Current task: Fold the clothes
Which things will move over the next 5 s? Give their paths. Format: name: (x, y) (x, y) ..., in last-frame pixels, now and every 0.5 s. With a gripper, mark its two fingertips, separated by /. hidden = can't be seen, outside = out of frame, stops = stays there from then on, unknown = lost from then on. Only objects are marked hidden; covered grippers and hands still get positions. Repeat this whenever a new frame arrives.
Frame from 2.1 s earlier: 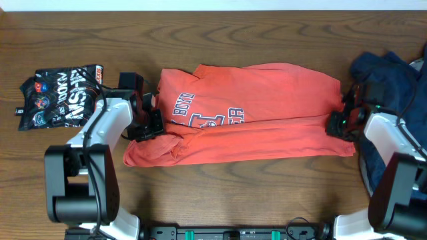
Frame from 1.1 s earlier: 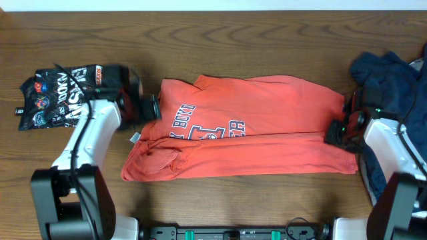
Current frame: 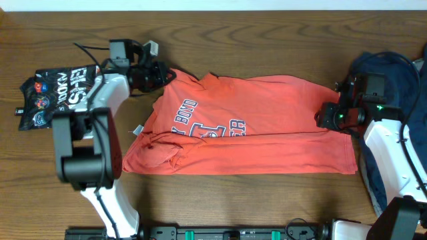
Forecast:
red T-shirt: (244, 127) (246, 131) (247, 132) (247, 132) (247, 132) (244, 148) stops
robot's left gripper: (172, 75)/(172, 75) (161, 107)/(162, 107) (160, 108)/(161, 107) (160, 106)/(160, 106) (166, 110)/(167, 110) (157, 151)/(161, 149) (150, 137)/(160, 133) (160, 109)/(179, 106) (174, 118)/(177, 118) (170, 94)/(174, 94) (172, 119)/(177, 118)
robot's right gripper: (315, 115)/(330, 119) (312, 97)/(329, 101) (318, 80)/(334, 85) (324, 90)/(324, 90) (337, 93)/(337, 93) (349, 149)/(351, 150) (336, 139)/(343, 142) (327, 136)/(336, 139) stops

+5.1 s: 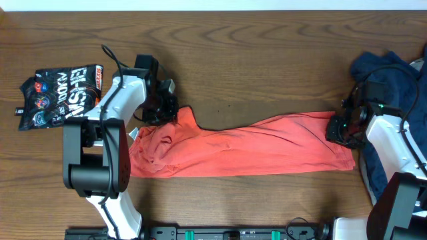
robot's left gripper: (174, 122)/(176, 122) (173, 100)/(174, 100) (172, 109)/(172, 109) (171, 116)/(171, 116) stops
robot's right gripper: (327, 136)/(336, 139) (327, 136)/(337, 139) (319, 129)/(332, 133) (318, 121)/(333, 125) (325, 132)/(341, 136) (326, 136)/(342, 141) (331, 141)/(331, 141) (329, 135)/(334, 137) (329, 140)/(337, 143) (334, 143)/(344, 148) (328, 143)/(337, 148)

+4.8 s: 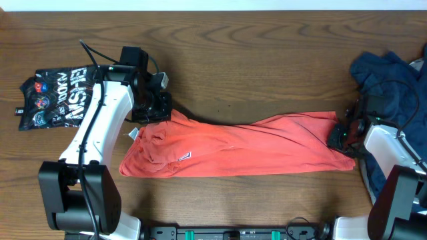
red T-shirt: (239, 147) (239, 147) (240, 133) (243, 124) (236, 115) (236, 117) (235, 123) (229, 123) (219, 113) (222, 118) (227, 122)
robot's left gripper: (170, 117)/(170, 117) (170, 117)/(170, 117) (155, 101)/(155, 100) (154, 77)/(155, 77) (154, 56)/(154, 56) (172, 55)/(172, 55) (162, 97)/(163, 97) (146, 36)/(146, 36) (148, 61)/(149, 61) (130, 74)/(131, 74) (129, 106)/(130, 106)
robot's right gripper: (329, 143)/(339, 147) (333, 143)/(333, 143) (349, 96)/(349, 96) (358, 72)/(358, 72) (352, 76)/(352, 76) (357, 81)/(357, 81) (360, 99)/(360, 99) (358, 107)/(358, 107) (359, 107)/(359, 107) (349, 110)/(349, 110) (351, 114)/(351, 114)

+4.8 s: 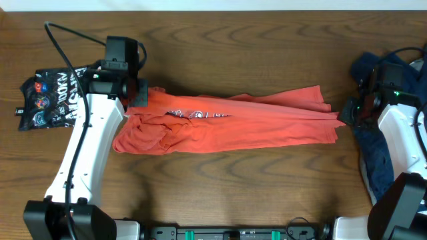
robot's left gripper: (128, 95)/(129, 95) (125, 118)/(129, 118) (133, 96)/(148, 95) (164, 116)/(165, 116) (141, 104)/(142, 104) (140, 138)/(143, 138) (133, 143)/(143, 141) (126, 102)/(149, 96) (154, 105)/(160, 105) (149, 94)/(150, 94) (126, 120)/(128, 119)
robot's right gripper: (348, 118)/(348, 118) (356, 109)/(358, 109) (354, 114)/(360, 117) (353, 114)/(360, 117) (353, 114)/(360, 117) (353, 116)/(360, 119) (339, 118)/(356, 123) (332, 122)/(352, 128) stops

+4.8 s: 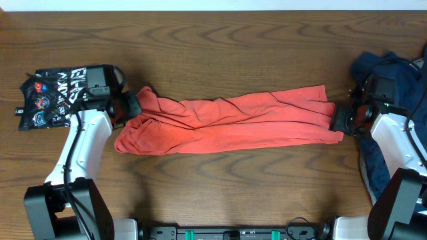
red T-shirt: (228, 123) (228, 123) (228, 123) (228, 123) (227, 123) (220, 123) (220, 123) (220, 123) (238, 122) (240, 123) (228, 124)
robot's left gripper: (129, 110)/(130, 110) (114, 116)/(123, 111) (133, 82)/(142, 79) (136, 91)/(150, 87) (143, 99)/(144, 99) (116, 115)/(122, 111) (100, 106)/(122, 94) (108, 124)/(137, 109) (110, 132)/(139, 117) (110, 135)/(139, 120) (111, 137)/(140, 122)
robot's right gripper: (331, 122)/(352, 128) (331, 123)/(352, 128) (331, 123)/(352, 129) (331, 124)/(352, 129) (331, 124)/(352, 129) (331, 123)/(352, 129) (315, 117)/(338, 121) (293, 108)/(306, 107) (336, 112)/(336, 112) (305, 110)/(305, 110) (252, 113)/(264, 112)

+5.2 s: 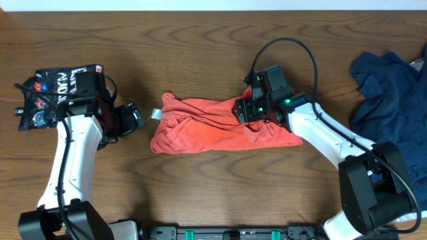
red T-shirt: (227, 124) (227, 124) (227, 124) (218, 125) (210, 127) (210, 127) (210, 127) (210, 127) (213, 128) (208, 128) (202, 128)
robot's left gripper: (111, 137)/(140, 122) (111, 137)/(140, 122) (111, 137)/(140, 122) (111, 137)/(140, 122) (113, 141)/(142, 126) (114, 140)/(142, 125) (121, 131)/(150, 121) (141, 132)/(165, 126) (159, 148)/(160, 148) (135, 138)/(135, 138) (132, 130)/(133, 129)
robot's right gripper: (232, 110)/(251, 106) (245, 105)/(267, 102) (257, 117)/(277, 115) (215, 124)/(230, 115) (221, 131)/(237, 124) (204, 141)/(221, 130) (209, 128)/(228, 117) (250, 114)/(277, 114) (260, 114)/(290, 115) (262, 112)/(275, 111) (243, 120)/(251, 118)

